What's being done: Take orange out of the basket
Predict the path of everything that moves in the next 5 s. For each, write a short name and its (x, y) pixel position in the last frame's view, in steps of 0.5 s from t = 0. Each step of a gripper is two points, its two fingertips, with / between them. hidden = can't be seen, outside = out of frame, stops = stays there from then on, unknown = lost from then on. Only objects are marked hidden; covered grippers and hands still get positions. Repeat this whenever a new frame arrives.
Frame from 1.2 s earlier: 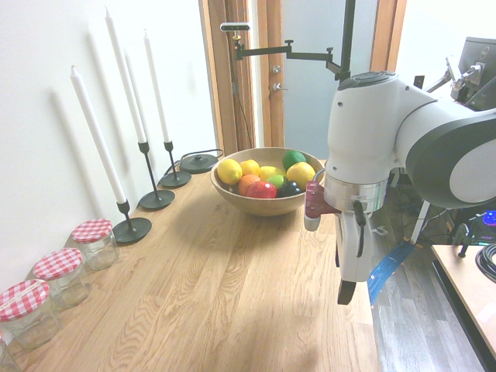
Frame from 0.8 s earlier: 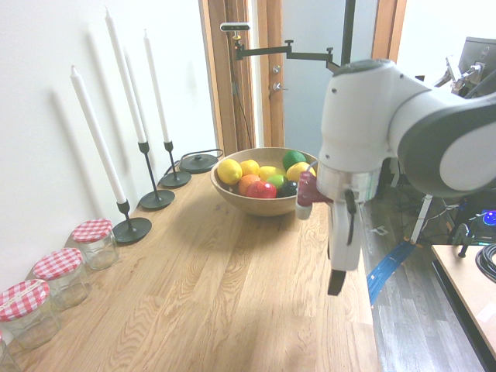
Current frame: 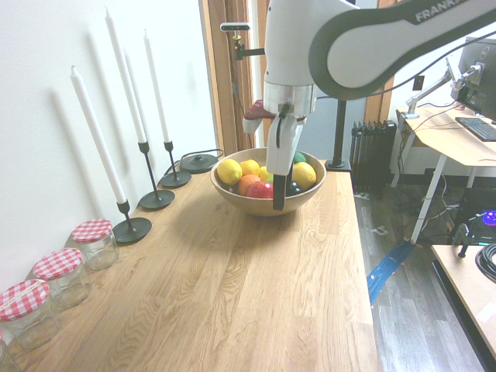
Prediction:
orange: (250, 186) (250, 186) (250, 186) (250, 186) (250, 186) (251, 186) (246, 188) (216, 205) (186, 221) (174, 254) (174, 290)
yellow lemon: (229, 171) (229, 171) (229, 171) (229, 171) (229, 172) (230, 172) (232, 173) (238, 180) (245, 187) stops
robot gripper: (278, 209)/(288, 186) (267, 172)/(277, 156) (249, 169)/(261, 155) (244, 179)/(257, 166) (246, 189)/(258, 176) (248, 193)/(260, 180) (243, 199)/(256, 185) (213, 219)/(229, 199) (182, 238)/(202, 214) (169, 274)/(191, 245) (169, 311)/(191, 279)

